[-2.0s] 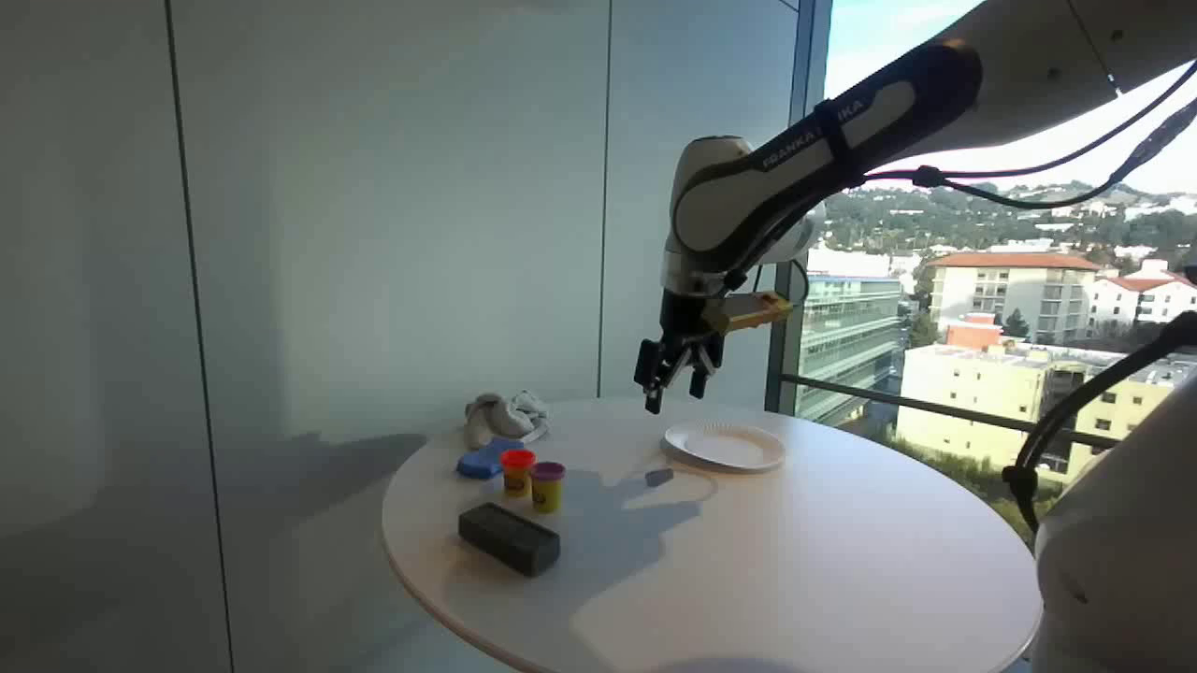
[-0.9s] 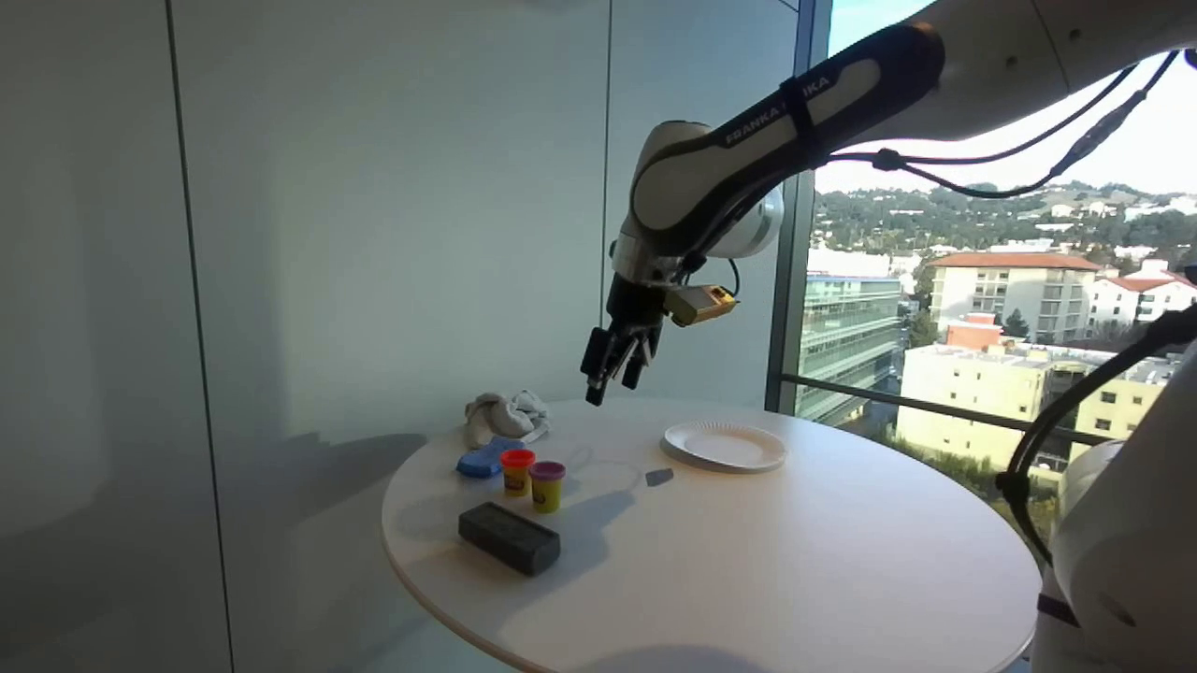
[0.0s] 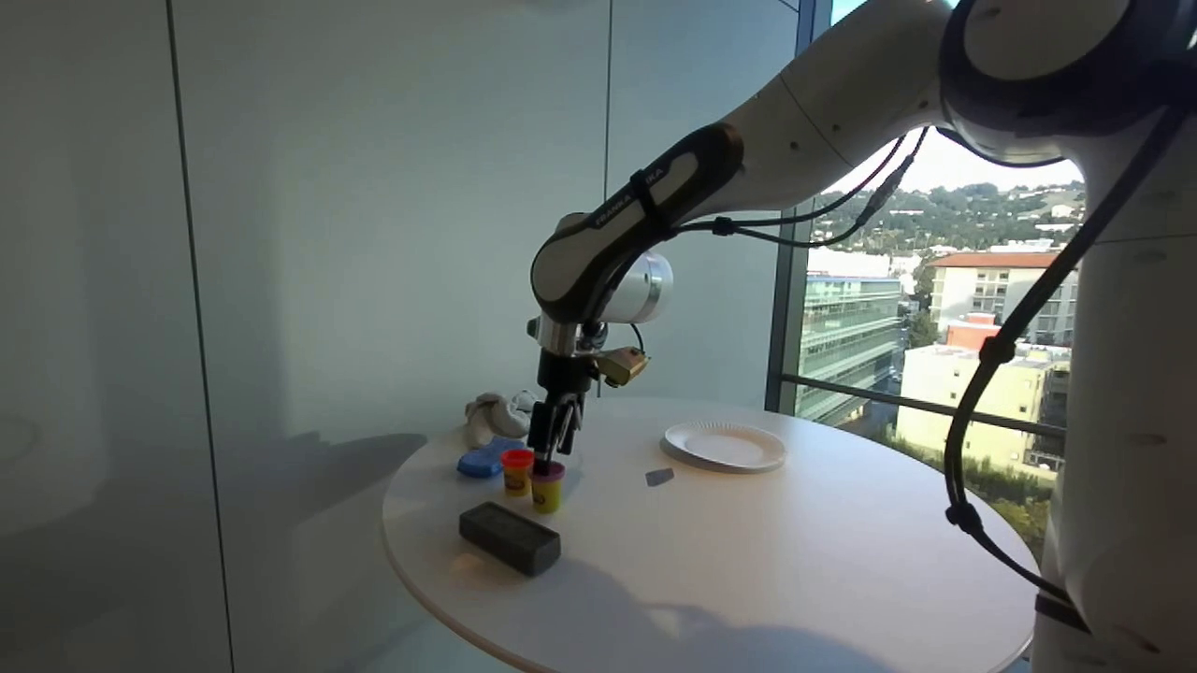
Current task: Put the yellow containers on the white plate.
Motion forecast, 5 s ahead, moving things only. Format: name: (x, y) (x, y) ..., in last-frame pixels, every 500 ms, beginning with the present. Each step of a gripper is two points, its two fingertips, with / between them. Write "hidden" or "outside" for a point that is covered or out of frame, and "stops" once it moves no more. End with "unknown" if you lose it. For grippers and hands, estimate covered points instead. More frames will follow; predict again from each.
gripper: (563, 451)/(542, 471) (552, 460)/(532, 476) (541, 433)/(524, 446) (550, 453)/(536, 466) (553, 475)/(539, 491) (562, 481)/(548, 501) (544, 475)/(529, 498) (528, 482)/(518, 495) (525, 482)/(519, 491) (549, 473)/(532, 495) (563, 479)/(547, 500)

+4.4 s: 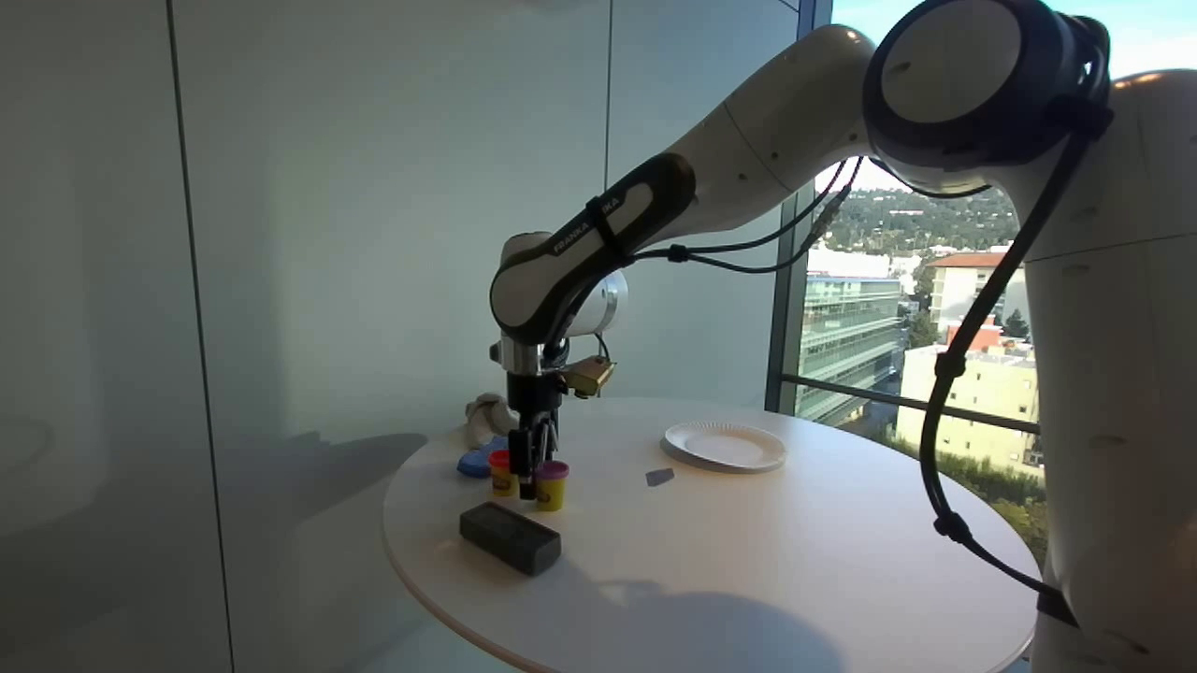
yellow tub with purple lid: (550, 486) (559, 476) (569, 466) (592, 446) (678, 407) (726, 400) (737, 411) (742, 431) (744, 443) stops
gripper: (544, 475)/(529, 495) (563, 476)/(545, 499) (561, 487)/(551, 499) (596, 452)/(584, 466) (694, 408)/(679, 423) (745, 409)/(726, 421) (745, 408)/(726, 420) (720, 409)/(682, 430) (633, 405)/(599, 427) (557, 399)/(528, 417) (515, 420)/(497, 436)

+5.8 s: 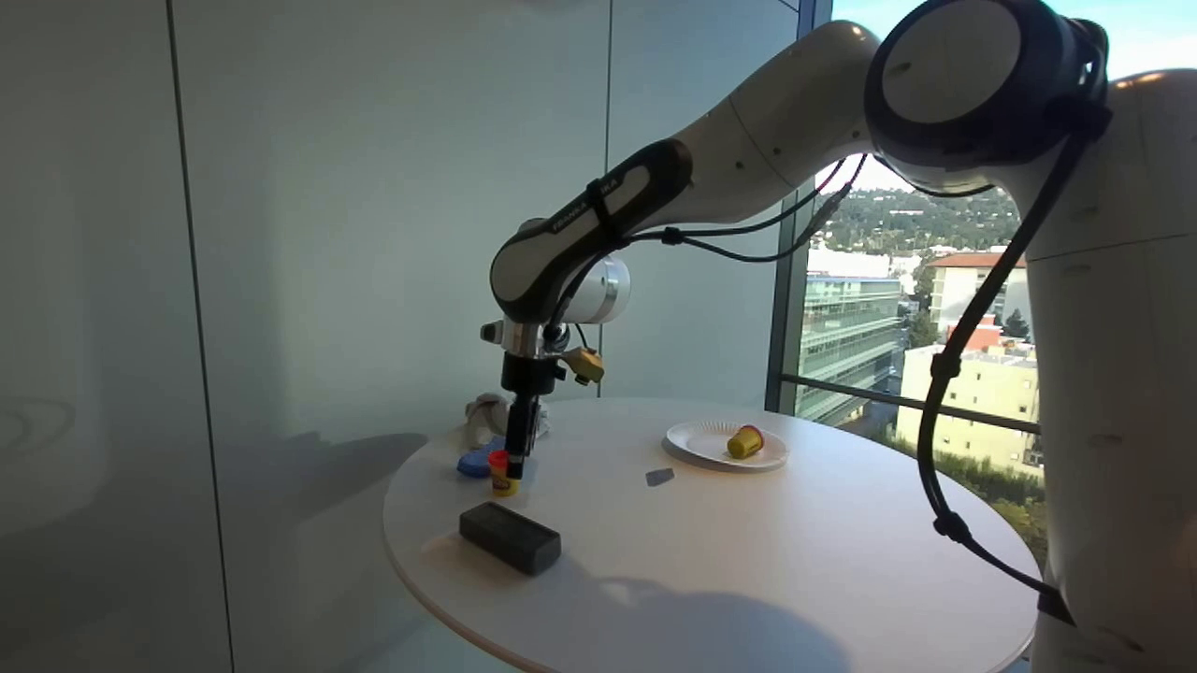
yellow tub with red lid: (505, 473) (505, 473) (505, 473) (506, 469) (521, 429) (592, 393) (669, 393) (709, 407) (711, 408) (702, 414) (702, 425)
gripper: (522, 454)/(515, 474) (520, 457)/(516, 479) (513, 460)/(509, 482) (508, 473)/(505, 484) (516, 442)/(512, 453) (597, 382)/(589, 394) (683, 396)/(670, 408) (723, 417)/(706, 428) (726, 411)/(708, 421) (707, 428)/(689, 435) (716, 427)/(689, 435)

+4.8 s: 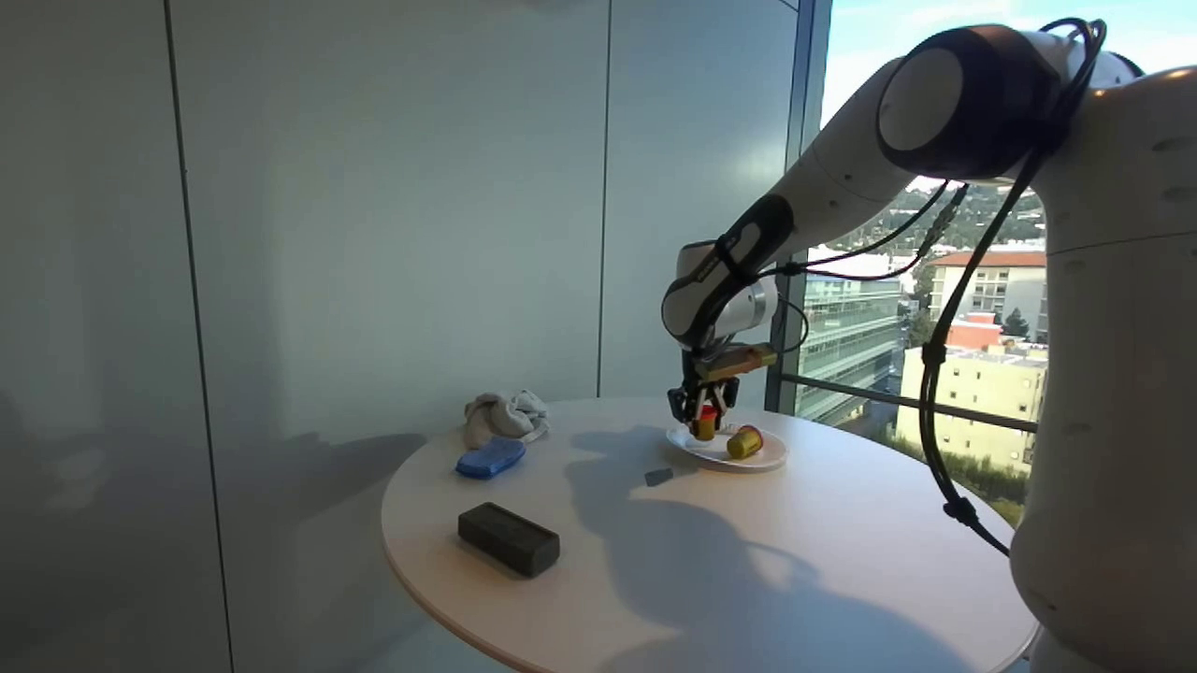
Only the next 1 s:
gripper: (714, 430)/(695, 437) (711, 424)/(673, 435) (709, 399)/(675, 422)

